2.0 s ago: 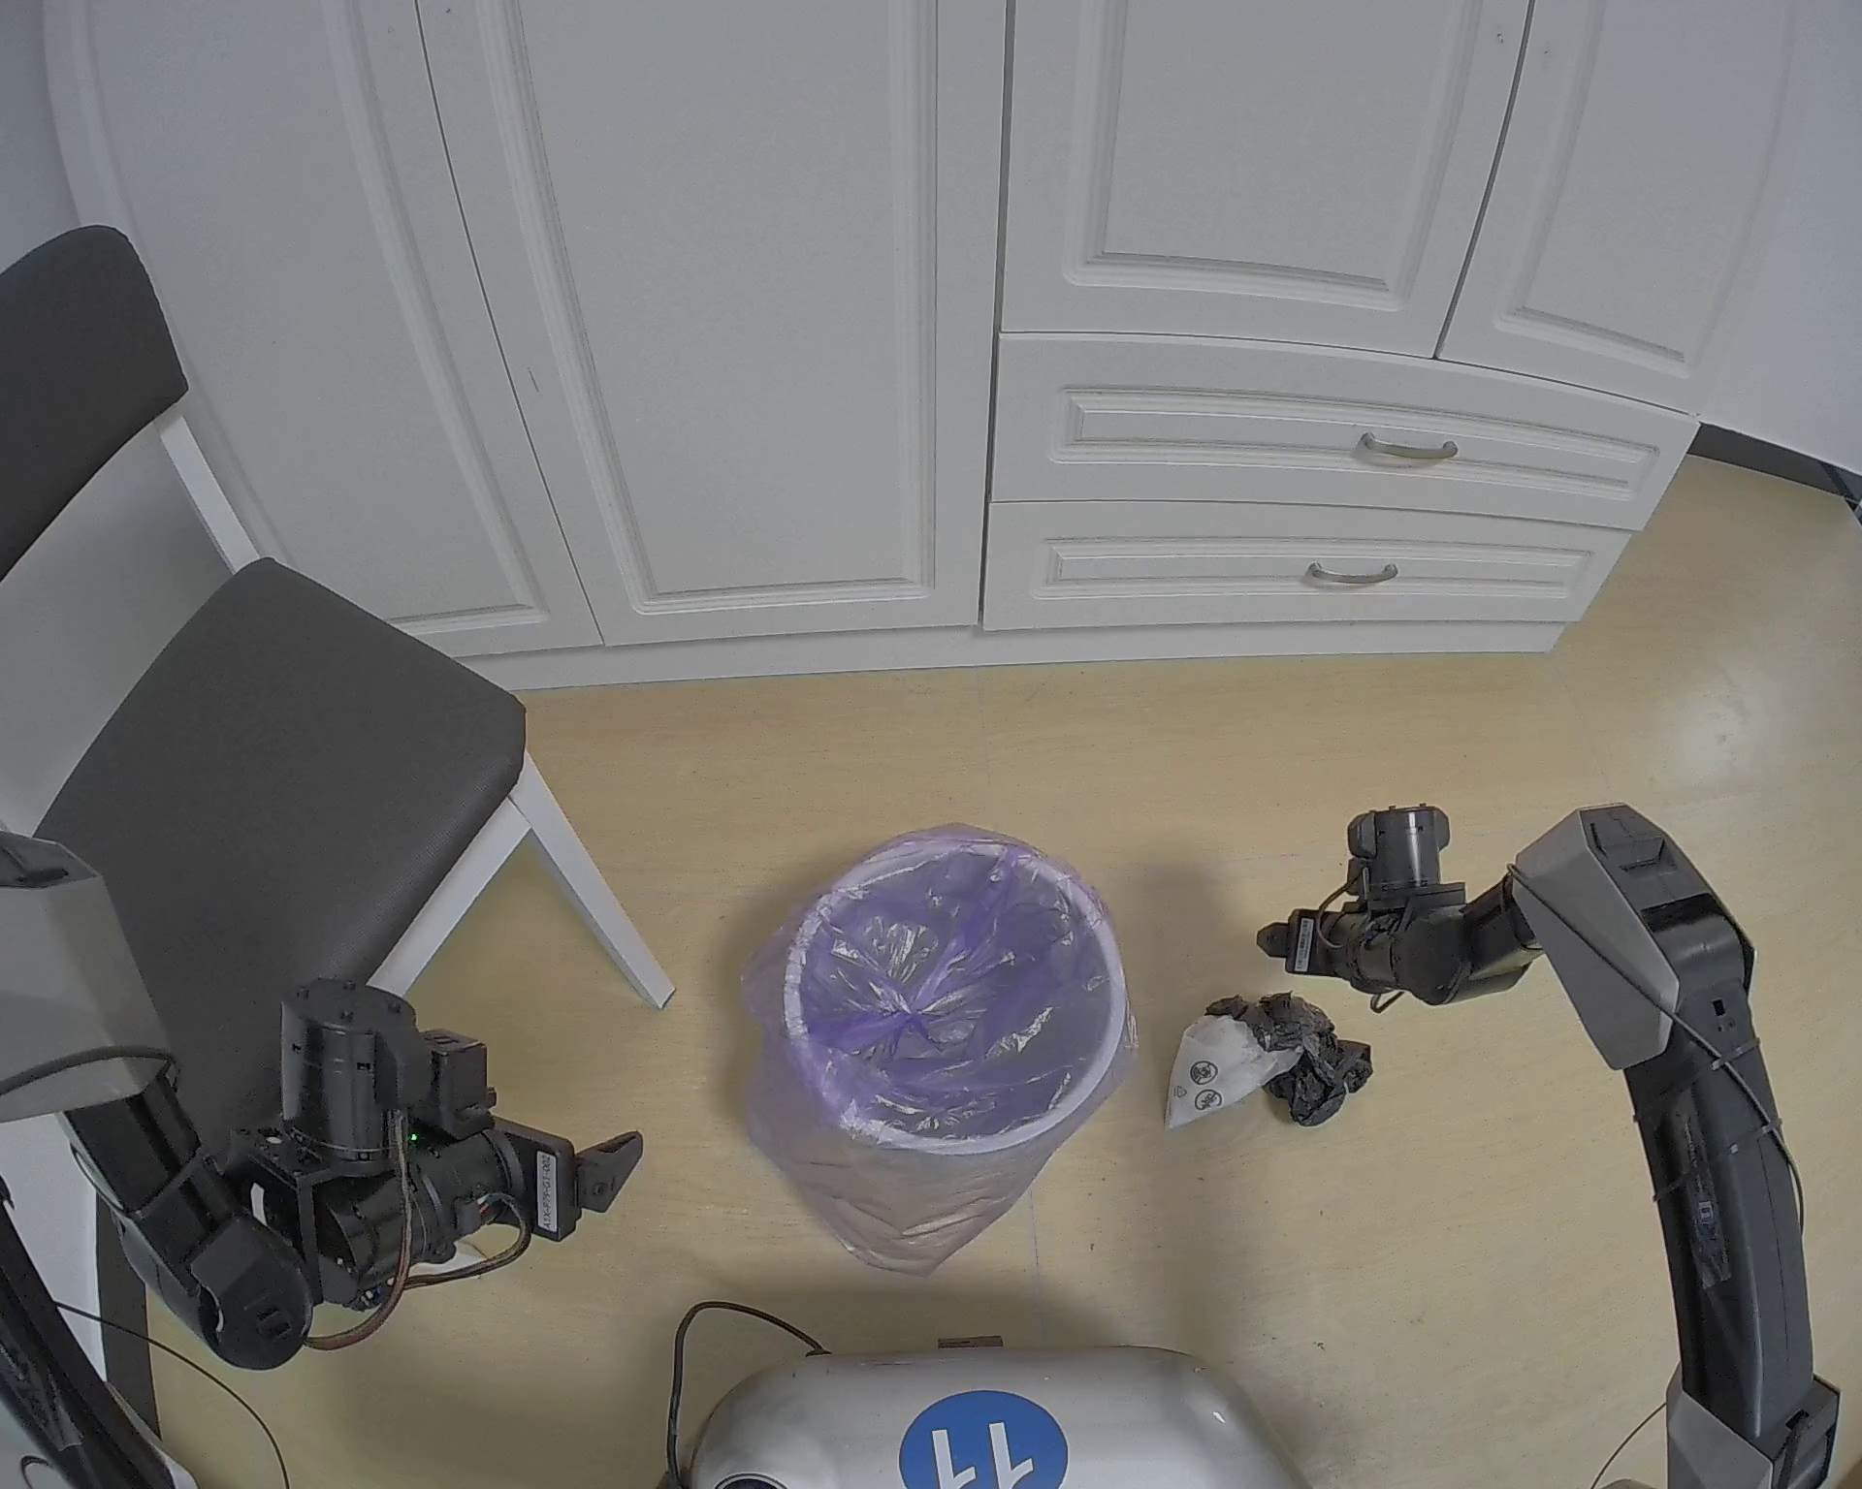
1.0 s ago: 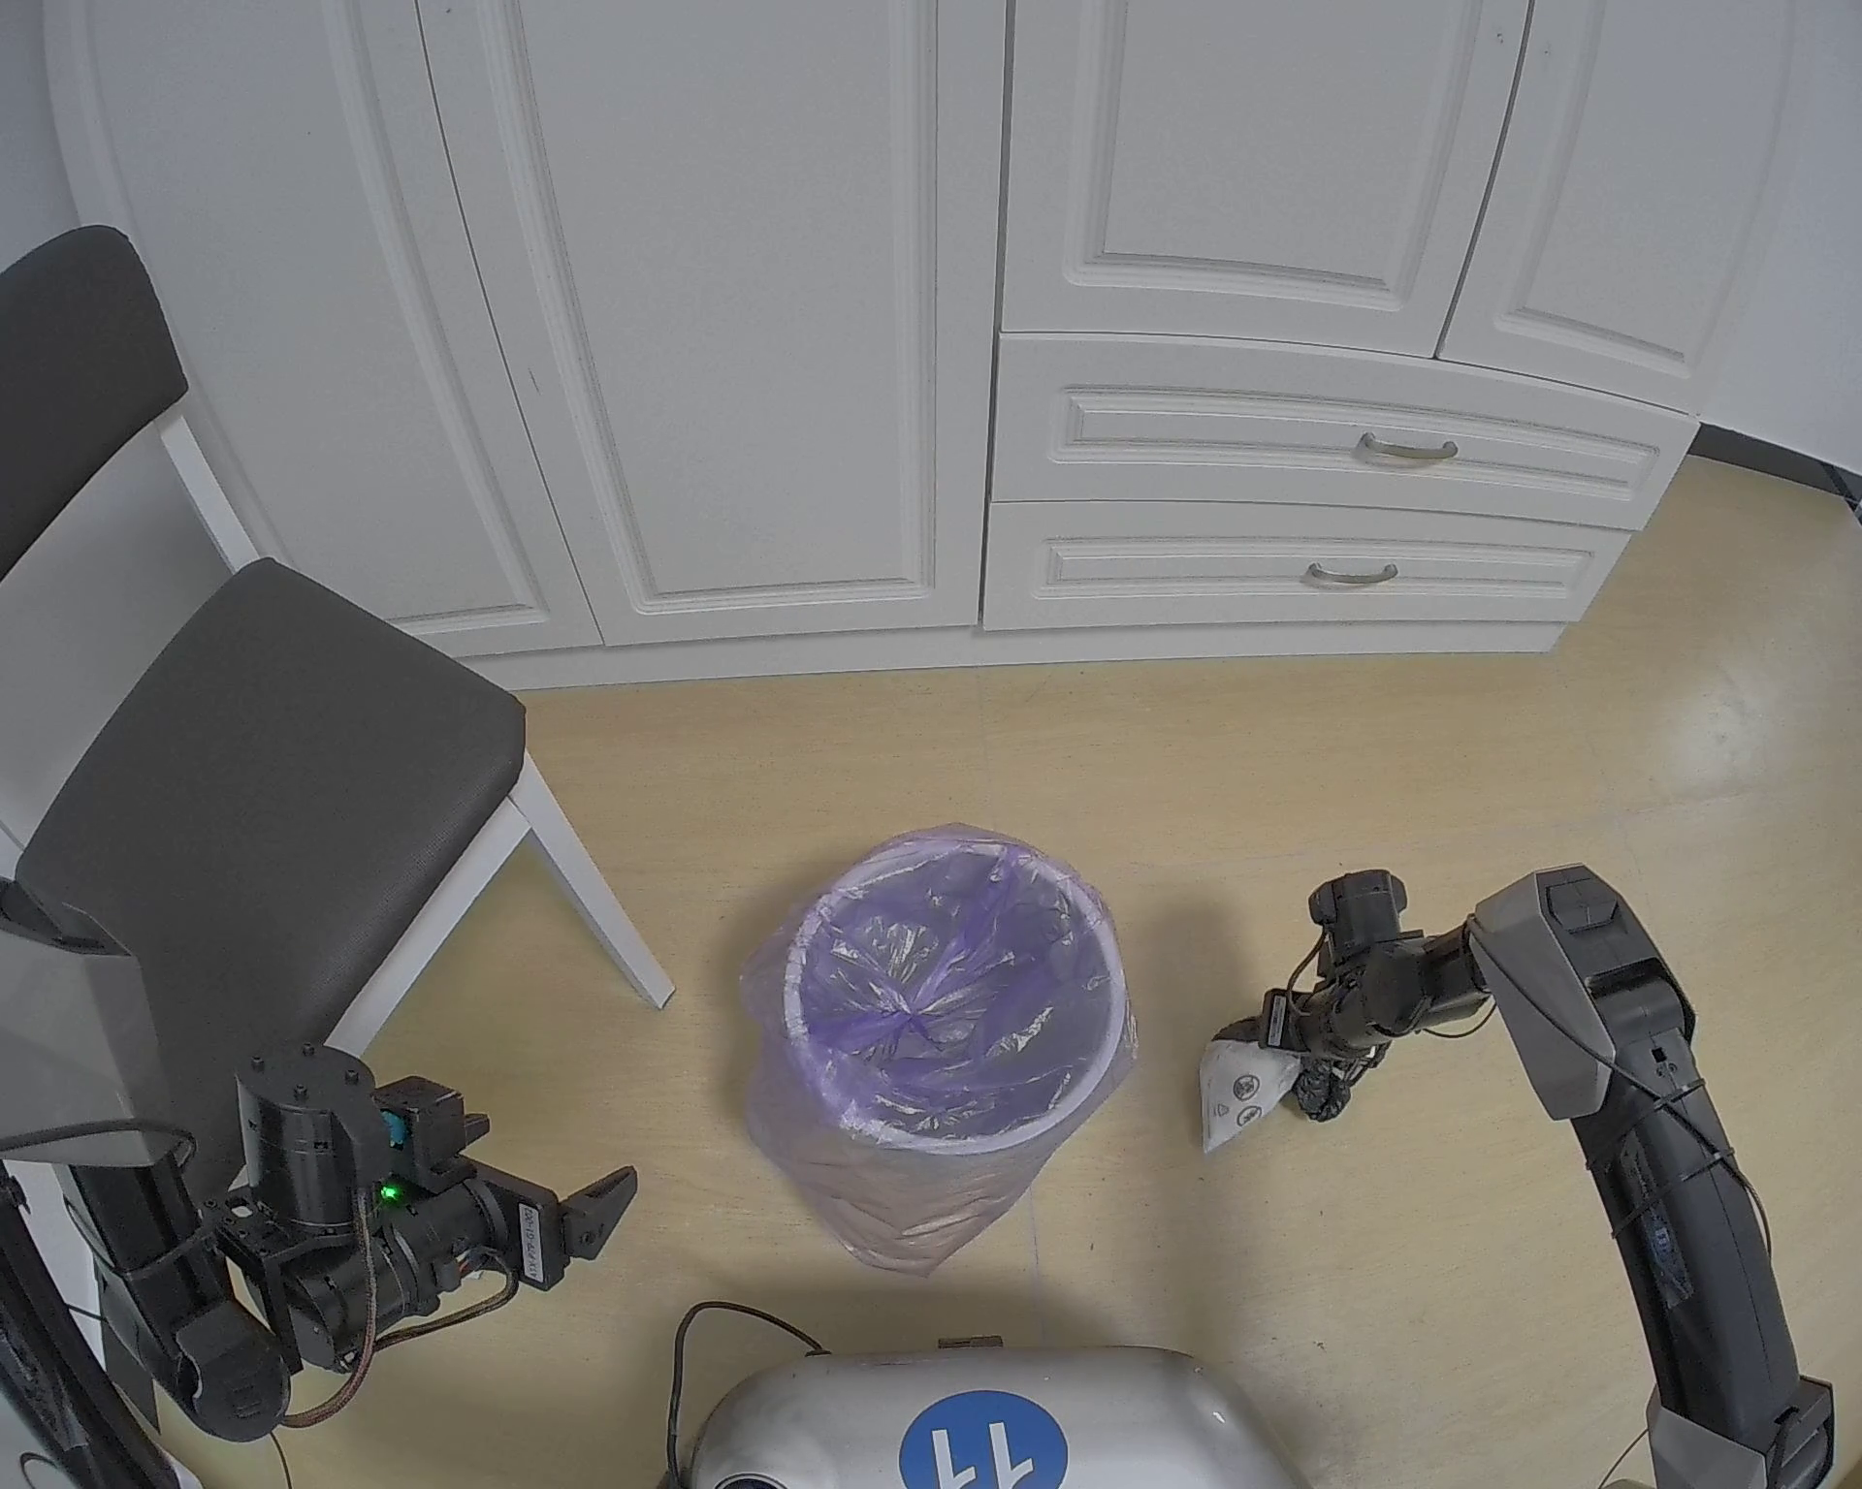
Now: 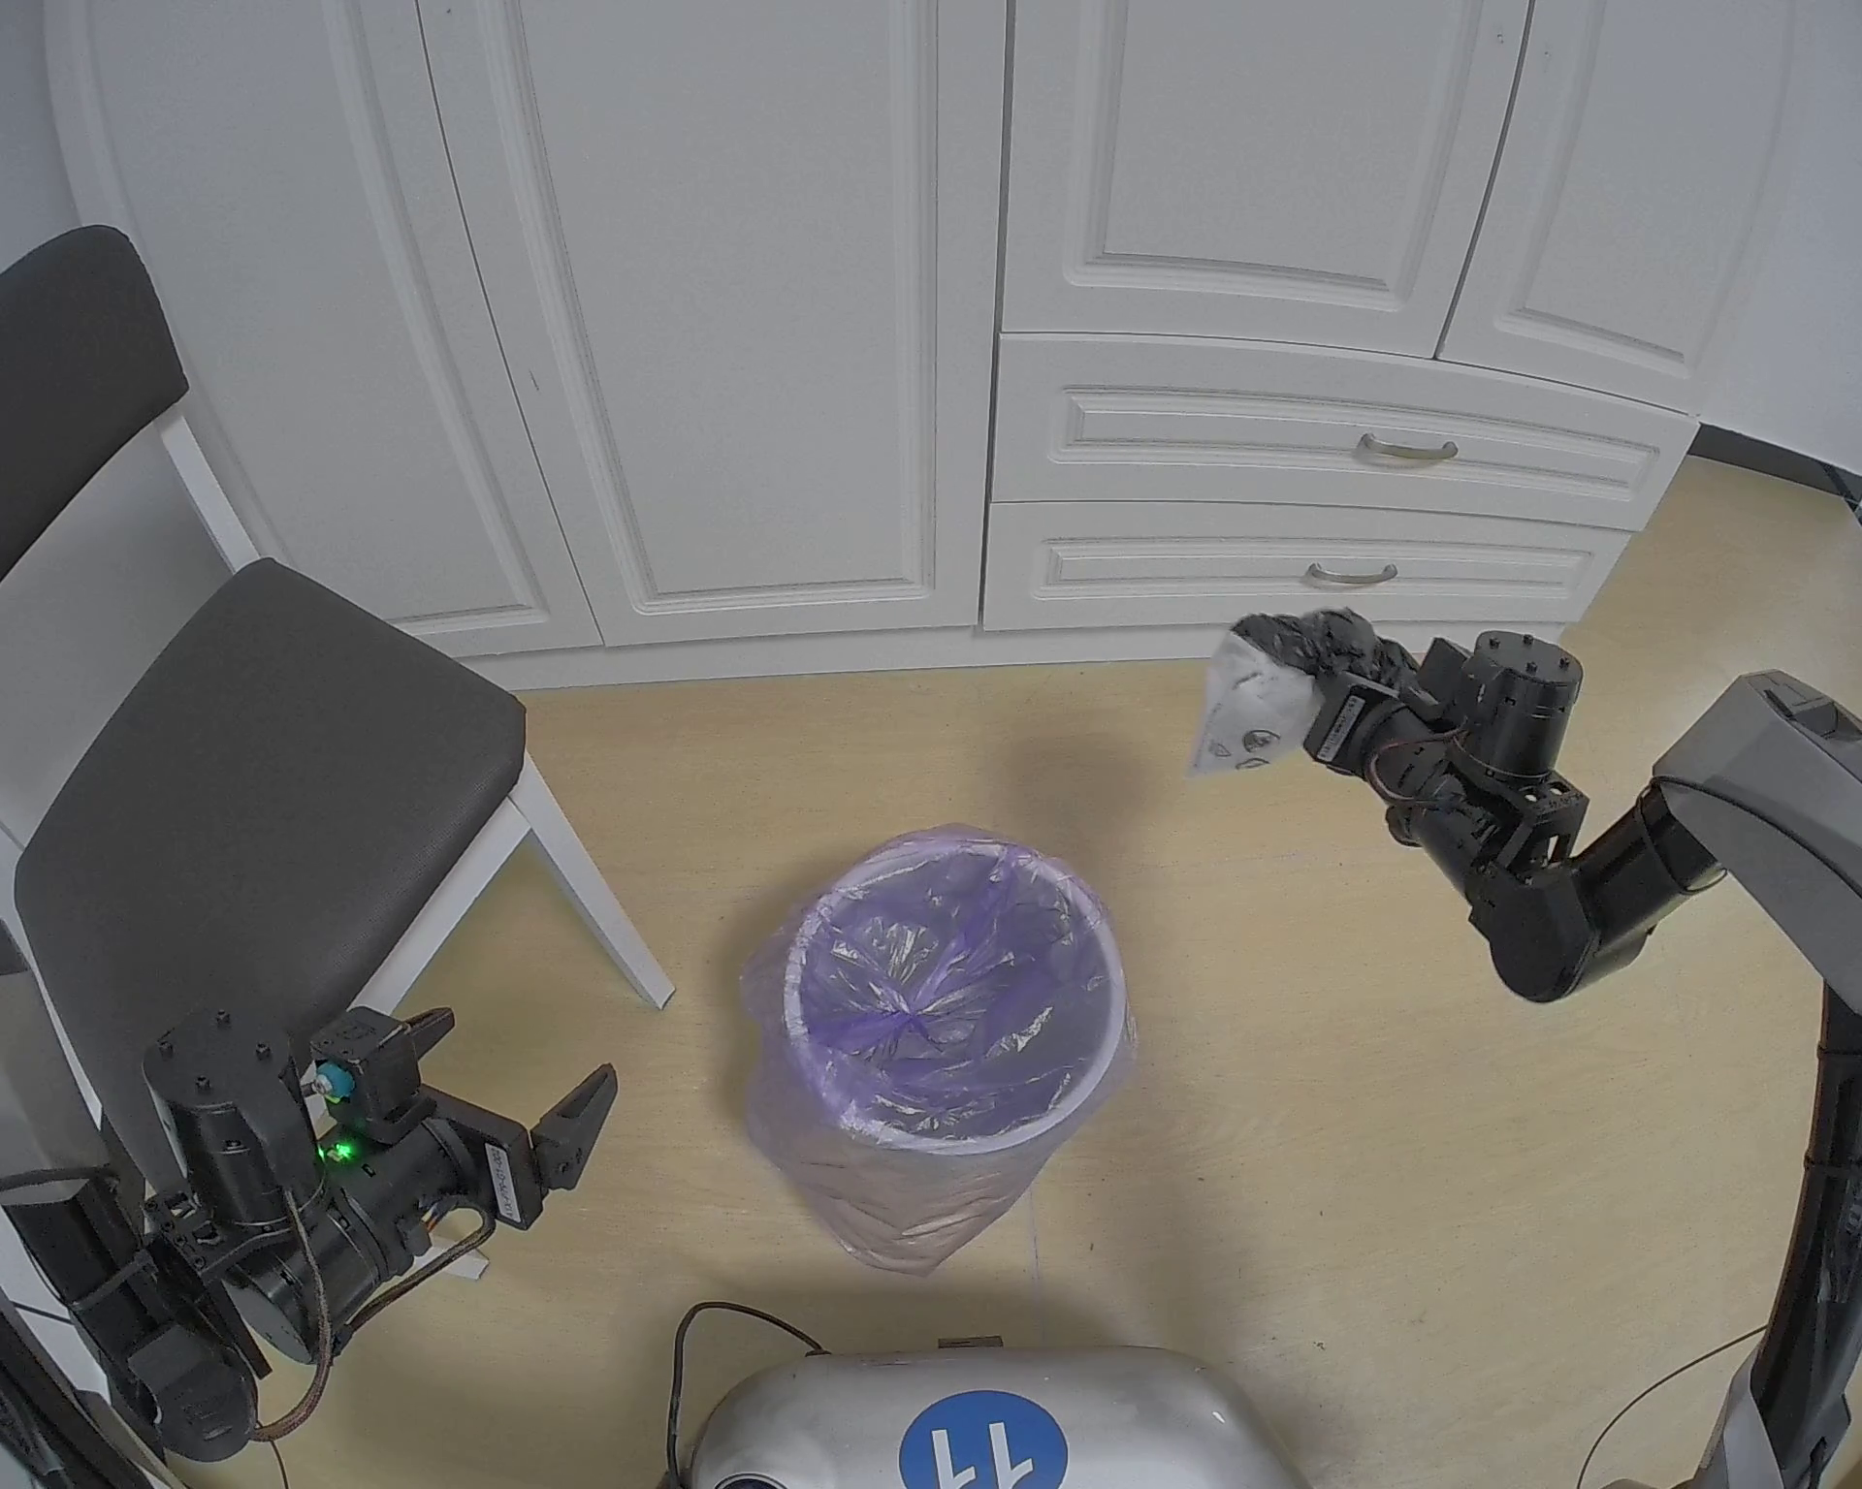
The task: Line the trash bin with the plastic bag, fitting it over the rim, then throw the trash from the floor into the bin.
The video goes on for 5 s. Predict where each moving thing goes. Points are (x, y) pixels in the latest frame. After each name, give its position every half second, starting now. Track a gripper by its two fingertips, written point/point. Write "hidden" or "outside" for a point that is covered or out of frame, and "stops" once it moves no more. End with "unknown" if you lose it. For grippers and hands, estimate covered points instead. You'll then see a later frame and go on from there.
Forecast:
crumpled black and white plastic wrapper: (1289, 686) (1159, 803) (1029, 919) (972, 1006) (975, 992) (946, 995) (955, 956) (948, 965) stops
robot's left gripper: (453, 1029)/(607, 1083) (430, 992)/(588, 1045) (410, 976)/(566, 1023) (401, 971)/(556, 1015) (388, 964)/(542, 1004) (374, 951)/(527, 986) (369, 945)/(521, 979) (356, 927)/(507, 956) (353, 925)/(504, 953) (347, 918)/(499, 946) (348, 909)/(498, 936)
robot's right gripper: (1321, 677)/(1328, 679) (1063, 781)/(1073, 779) (979, 964)/(988, 960) (952, 1011)/(962, 1007) (954, 992)/(964, 989) (926, 996)/(935, 995) (981, 938)/(990, 937) (903, 964)/(912, 964) (958, 974)/(966, 974) (966, 991)/(973, 993) (973, 959)/(980, 963)

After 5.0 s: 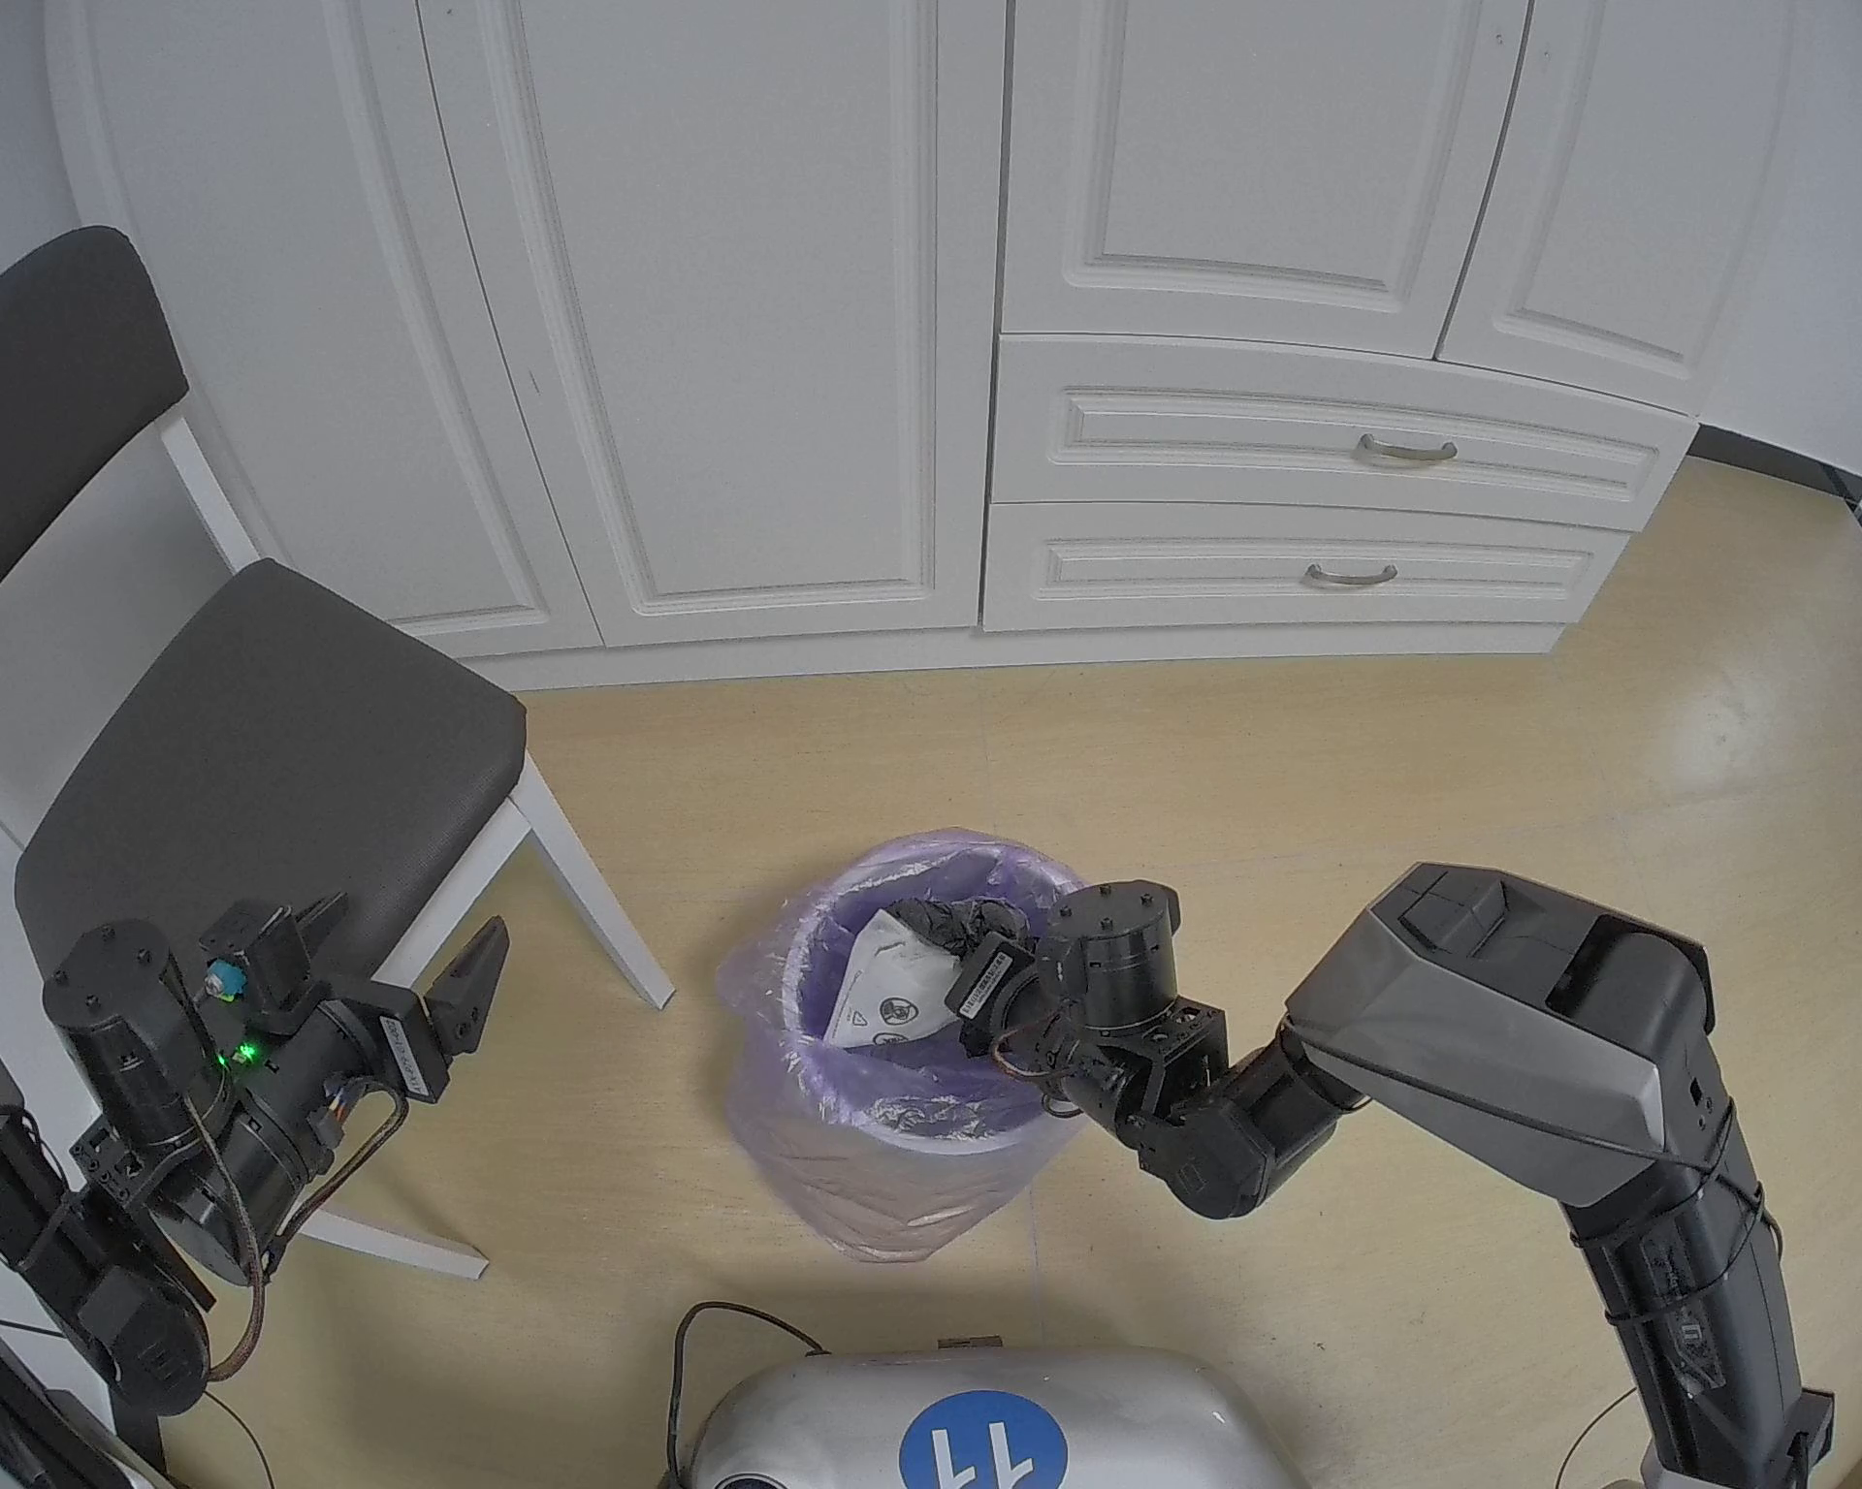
crumpled black and white plastic wrapper: (946, 977) (951, 986) (956, 996) (966, 953) (977, 954) (986, 968) stops
robot's left gripper: (348, 909)/(498, 936) (347, 913)/(497, 940) (341, 906)/(490, 931) (335, 896)/(484, 919) (327, 890)/(476, 914) (327, 889)/(476, 913) (329, 891)/(478, 914) (329, 893)/(477, 916) (412, 964)/(564, 1001) (475, 973)/(623, 1000) (382, 916)/(533, 939)
robot's right gripper: (973, 959)/(980, 963) (988, 996)/(995, 1000) (969, 984)/(977, 987) (949, 928)/(958, 927) (958, 982)/(966, 979) (980, 984)/(988, 982) (903, 1000)/(1032, 967) (880, 944)/(1016, 920) (956, 918)/(1092, 904) (1159, 953)/(1290, 953) (1319, 761)/(1454, 761)

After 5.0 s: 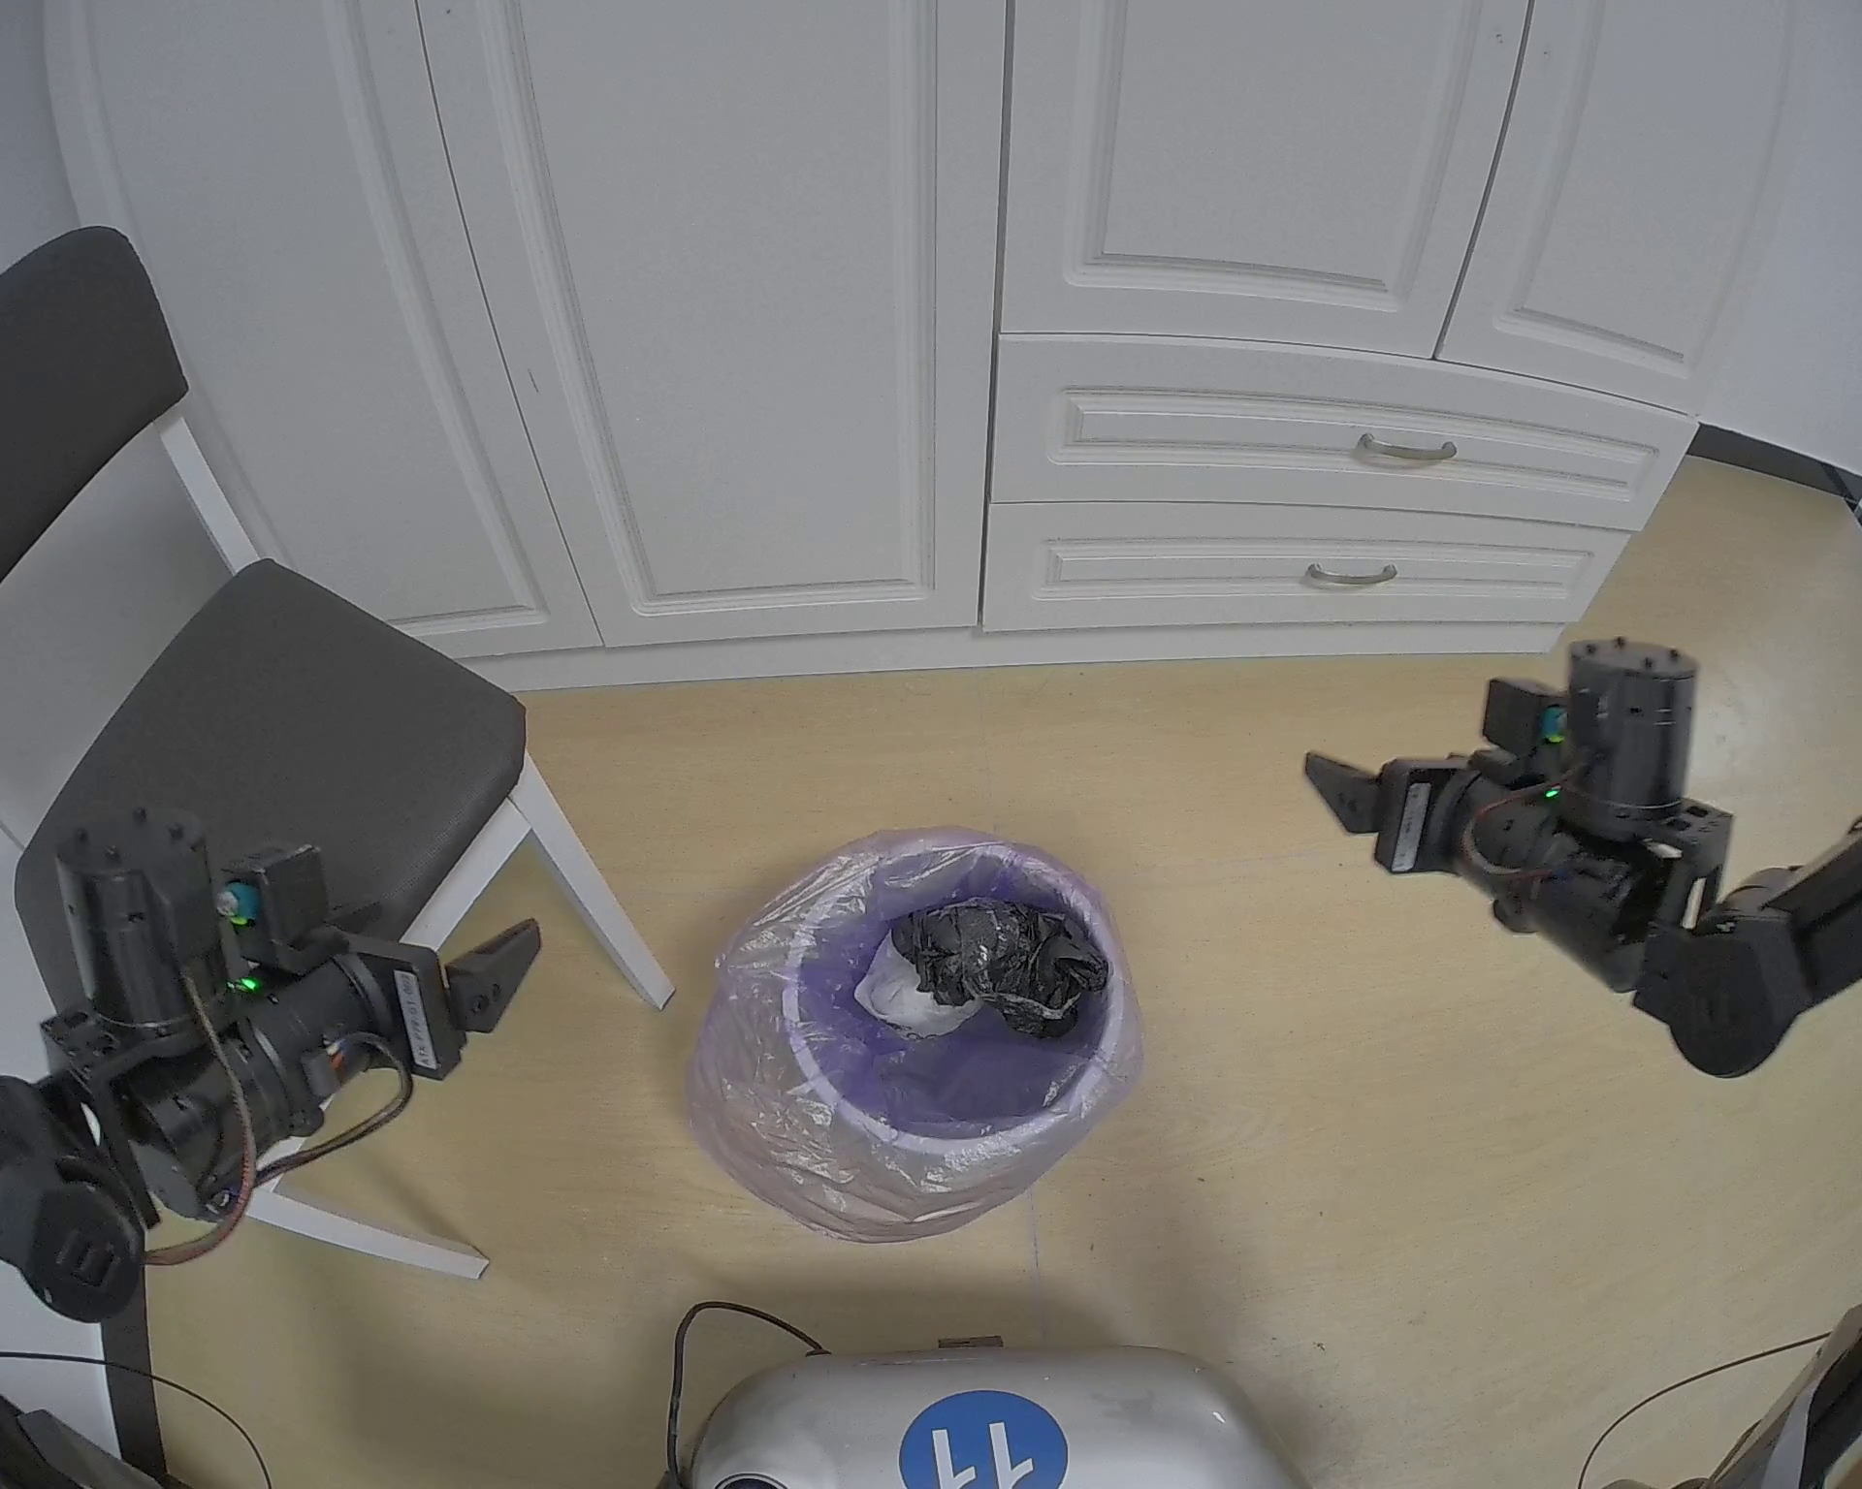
robot's left gripper: (382, 916)/(533, 939) (105, 704)/(242, 691) outside/(24, 484) outside outside outside outside outside outside outside/(63, 1201) (51, 1233)/(176, 1287)
robot's right gripper: (1319, 761)/(1454, 761) (1632, 544)/(1752, 559) (1836, 377)/outside outside outside outside outside outside outside outside (1821, 1178)/outside

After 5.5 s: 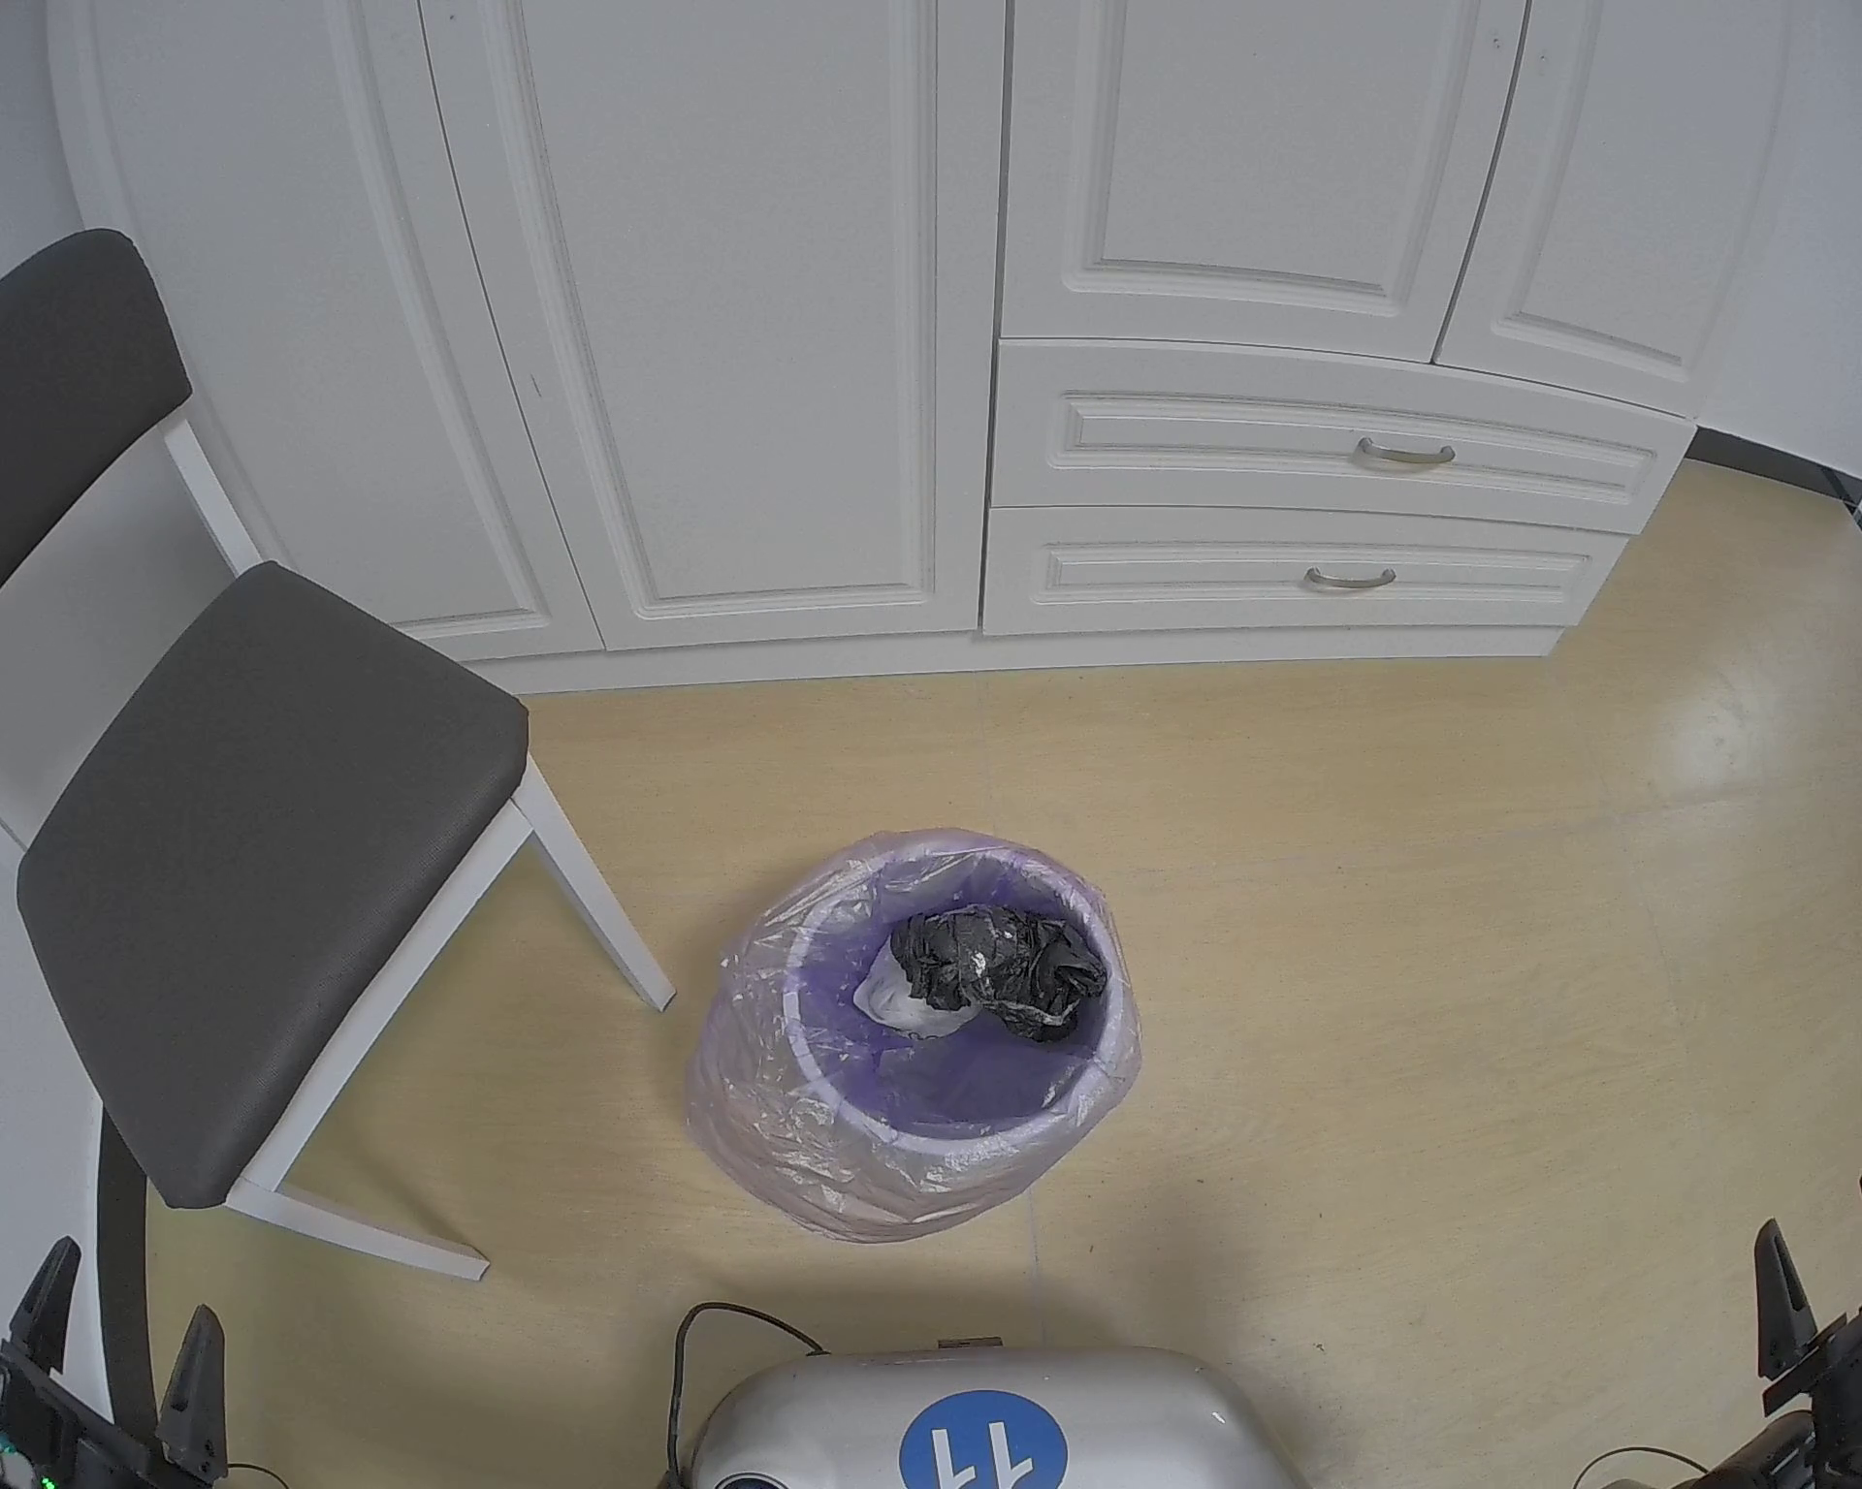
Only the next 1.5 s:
robot's right gripper: (1770, 1228)/outside (1753, 1246)/(1848, 1186) (1730, 1270)/(1836, 1198) (1730, 1269)/(1833, 1201)

